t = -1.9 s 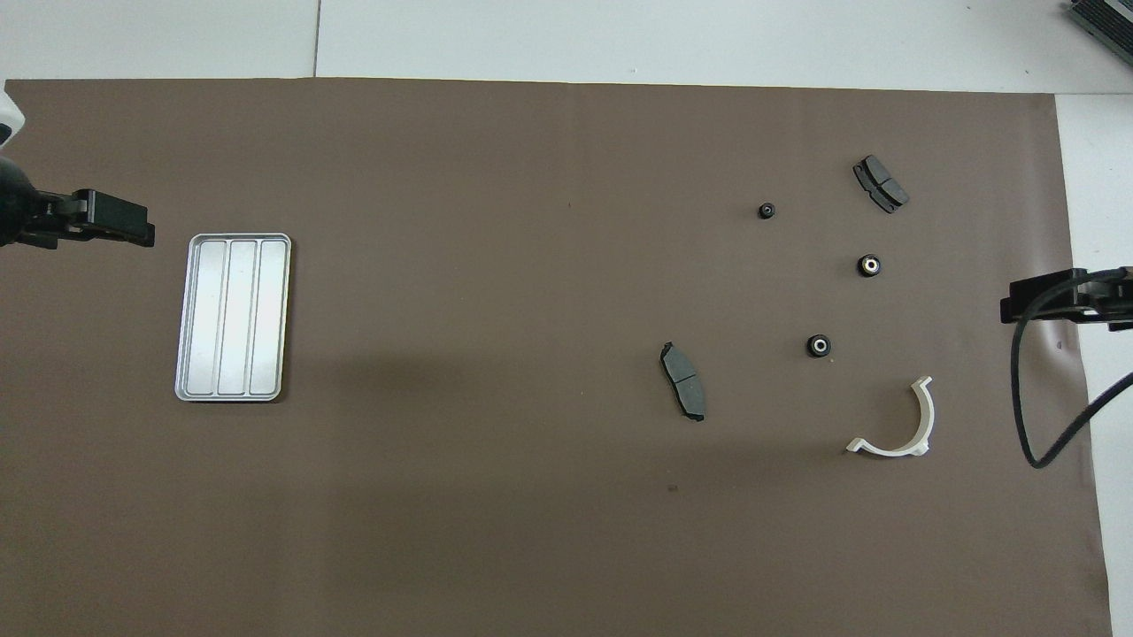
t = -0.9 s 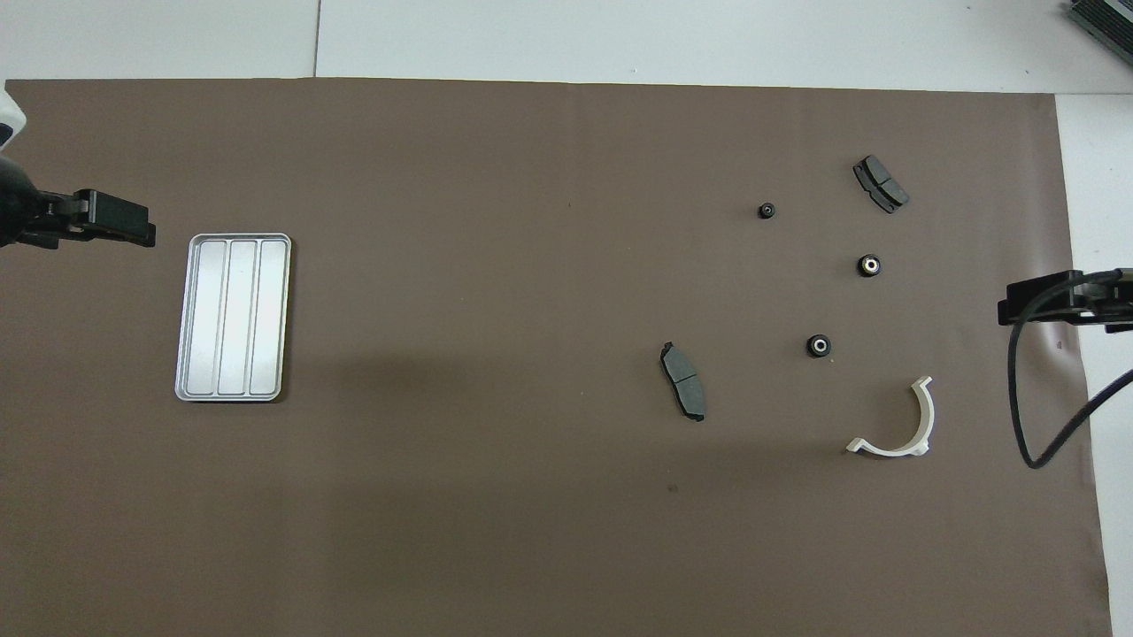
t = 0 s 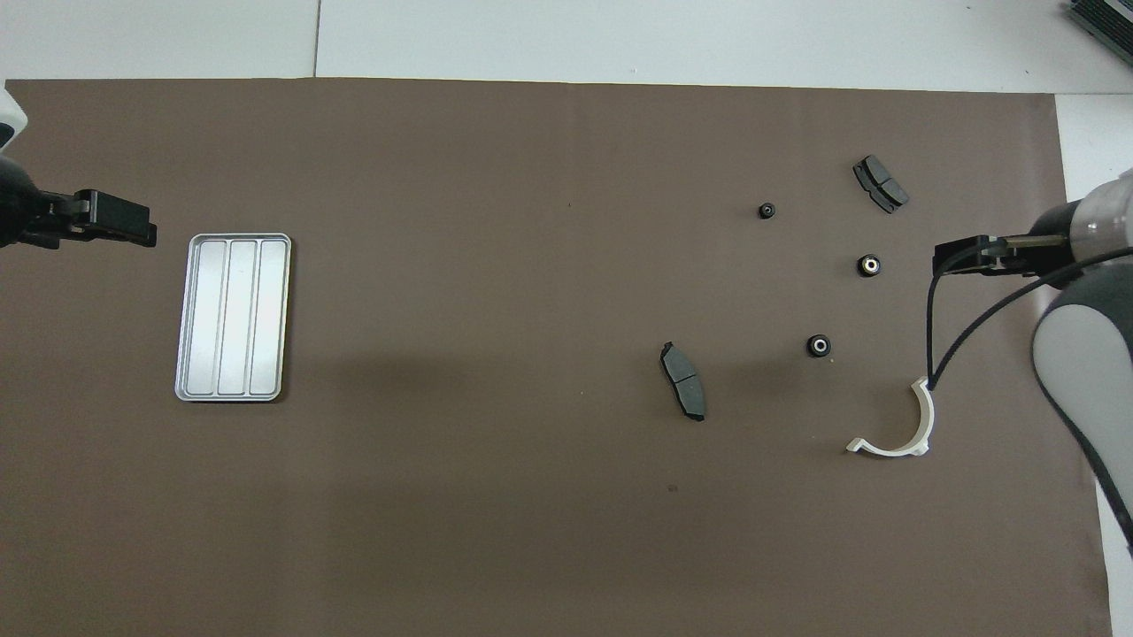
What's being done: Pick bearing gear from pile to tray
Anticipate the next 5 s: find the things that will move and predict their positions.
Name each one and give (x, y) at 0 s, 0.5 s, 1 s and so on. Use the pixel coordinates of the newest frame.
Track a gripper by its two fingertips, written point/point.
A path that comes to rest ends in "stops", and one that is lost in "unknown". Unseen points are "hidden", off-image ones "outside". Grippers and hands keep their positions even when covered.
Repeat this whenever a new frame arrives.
robot's left gripper: (143, 233)/(50, 236) (143, 234)/(50, 236) (143, 234)/(50, 236) (143, 234)/(50, 236) (143, 234)/(50, 236) (143, 234)/(50, 236) (144, 234)/(52, 236) (144, 234)/(51, 236) (142, 239)/(50, 242) (134, 278)/(45, 284) (133, 278)/(43, 284)
robot's right gripper: (1030, 267)/(945, 267) (934, 245)/(868, 255) (918, 257)/(857, 267) (904, 263)/(845, 271) (898, 264)/(847, 271) (884, 262)/(861, 264) (877, 259)/(854, 261) (810, 253)/(784, 252) (676, 286)/(650, 281) (579, 321)/(554, 314) (513, 347)/(491, 340)

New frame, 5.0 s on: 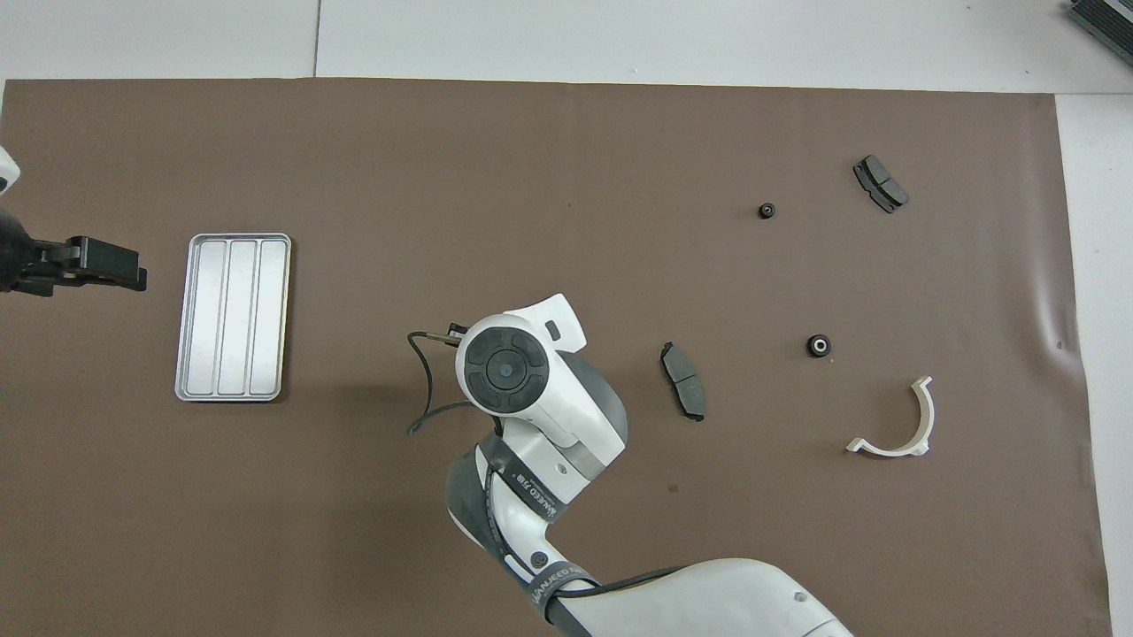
robot's left gripper: (133, 278)/(43, 284) (139, 257)/(50, 271) (277, 231)/(196, 249) (453, 264)/(379, 271) (518, 302)/(454, 307) (523, 339)/(463, 342) (524, 343)/(475, 345) (519, 344)/(479, 346) (506, 344)/(483, 345) (444, 292)/(421, 295) (273, 272)/(248, 272)
robot's right gripper: (512, 347)/(490, 340) (535, 348)/(487, 335) (670, 281)/(600, 271) (809, 271)/(740, 285) (858, 292)/(802, 320) (860, 332)/(808, 360) (858, 341)/(806, 369) (848, 343)/(809, 365) (838, 346)/(813, 360) (828, 342)/(802, 357) (826, 342)/(804, 355)

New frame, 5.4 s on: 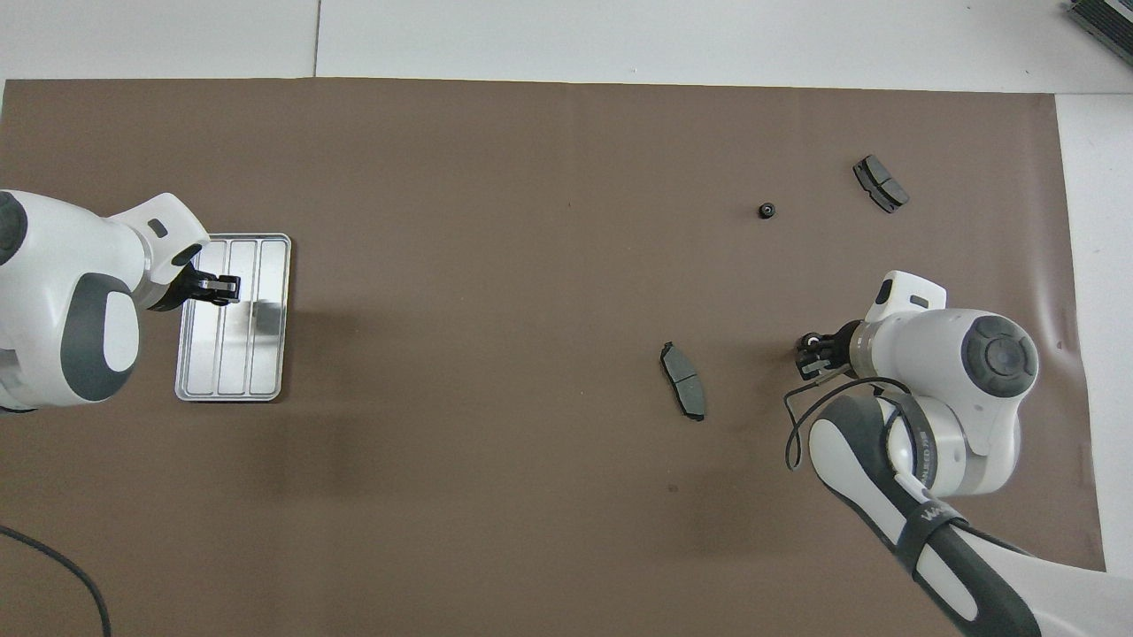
black bearing gear with silver centre: (223, 296) (239, 320) (239, 320) (239, 320) hidden hidden hidden (239, 320) stops
black bearing gear with silver centre: (811, 343) hidden hidden hidden hidden hidden hidden (498, 359) hidden hidden hidden
robot's left gripper: (228, 291)/(203, 289) (250, 297)/(205, 294) (275, 270)/(217, 268) (342, 249)/(283, 254) (393, 236)/(336, 249) (434, 236)/(379, 251) (501, 274)/(453, 284) (514, 328)/(470, 331) (512, 345)/(474, 347) (509, 357)/(476, 358) (509, 361)/(482, 362)
robot's right gripper: (824, 341)/(804, 350) (777, 305)/(752, 309) (647, 310)/(621, 306) (535, 332)/(511, 326) (512, 357)/(489, 352) (540, 350)/(489, 341) (676, 285)/(609, 275) (799, 231)/(734, 241) (799, 200)/(739, 212) (805, 202)/(748, 214) (796, 208)/(749, 218)

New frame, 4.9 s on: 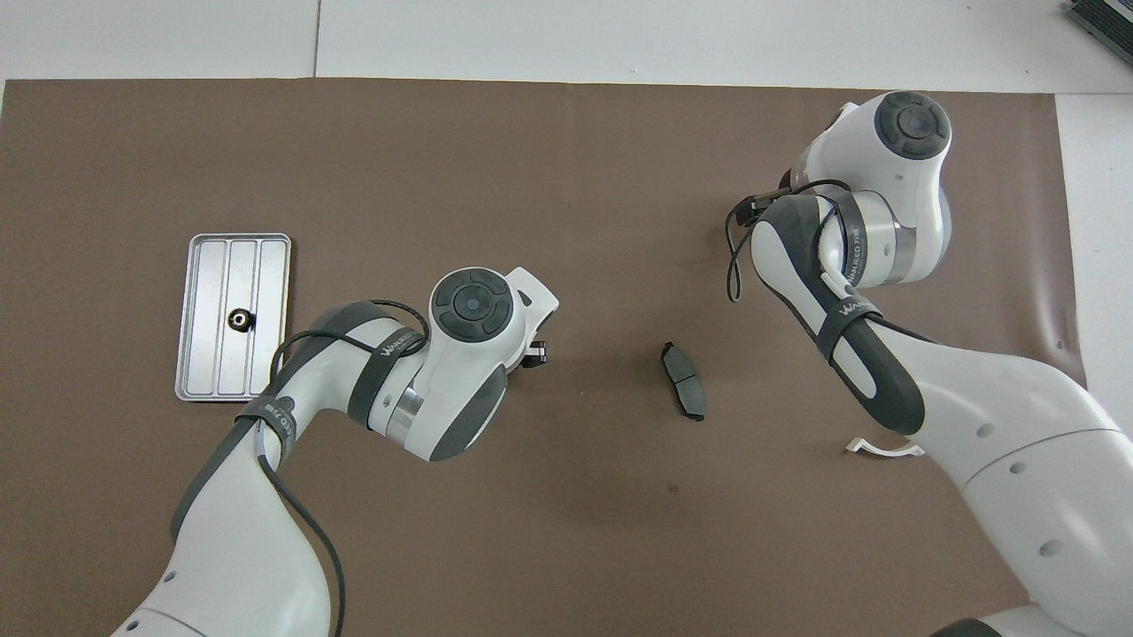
black bearing gear with silver centre: hidden hidden hidden hidden (229, 311) (216, 354) (216, 354) (216, 354) hidden hidden hidden
robot's left gripper: (508, 360)/(480, 361) (504, 358)/(482, 359) (371, 275)/(346, 280) (233, 302)/(208, 302) (210, 352)/(186, 348) (223, 332)/(163, 323) (293, 294)/(230, 293) (326, 287)/(261, 291) (345, 279)/(279, 288) (362, 269)/(299, 283) (395, 254)/(336, 275)
robot's right gripper: (799, 207)/(748, 218) (786, 212)/(757, 218) (785, 210)/(756, 215) (785, 209)/(756, 213) (785, 209)/(756, 213) (777, 206)/(763, 208) (753, 215)/(738, 216) (666, 257)/(649, 256) (522, 324)/(506, 321) (498, 347)/(481, 344) (540, 335)/(480, 325)

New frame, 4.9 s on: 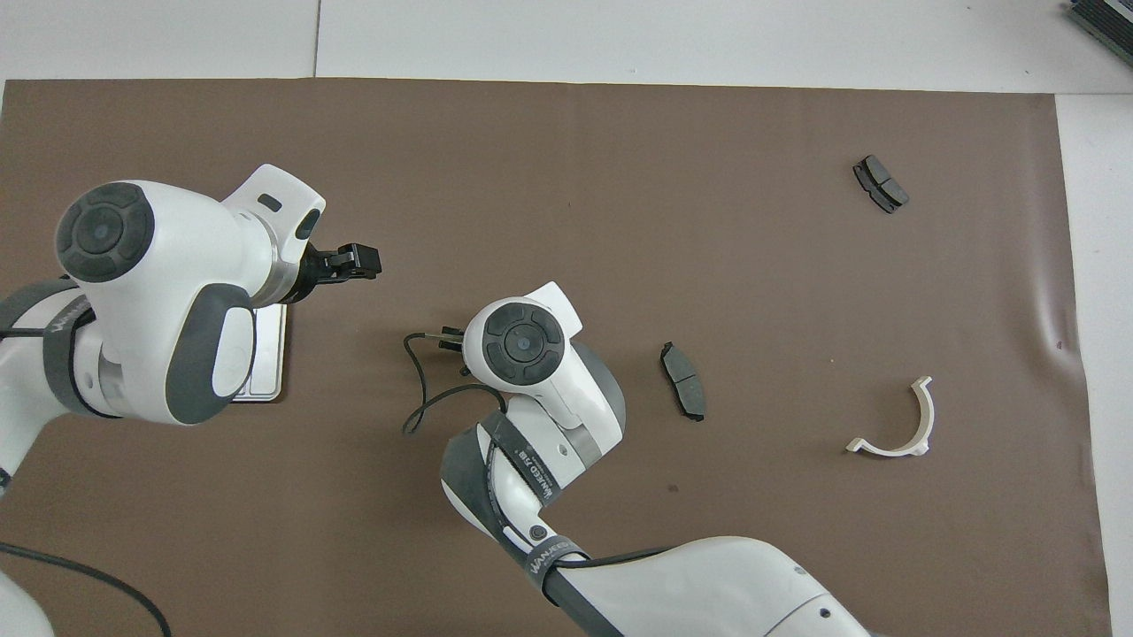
robot's left gripper: (386, 259)/(325, 278) (461, 254)/(404, 271) (510, 294)/(462, 304) (512, 334)/(472, 340) (504, 344)/(469, 349) (501, 347)/(470, 352) (497, 347)/(476, 351) (495, 346)/(479, 348) (464, 309)/(448, 313) (303, 266)/(286, 269) (249, 280)/(233, 281)
robot's right gripper: (520, 351)/(474, 342) (649, 264)/(582, 255) (823, 219)/(750, 208) (979, 239)/(898, 227) (1096, 282)/(1005, 265) (1121, 306)/(1023, 289) (1118, 299)/(1017, 285) (1085, 298)/(984, 288) (1095, 306)/(994, 296) stops

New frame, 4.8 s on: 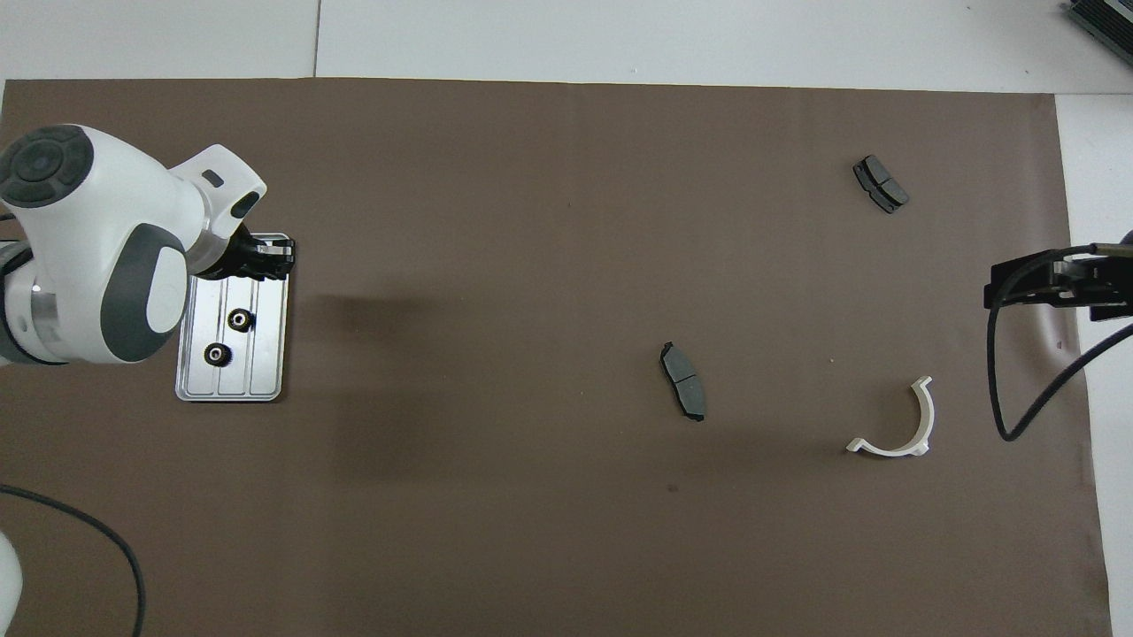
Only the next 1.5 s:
robot's left gripper: (245, 276)/(228, 276) (260, 284)/(235, 284) (256, 269)/(194, 270) (178, 260)/(93, 261)

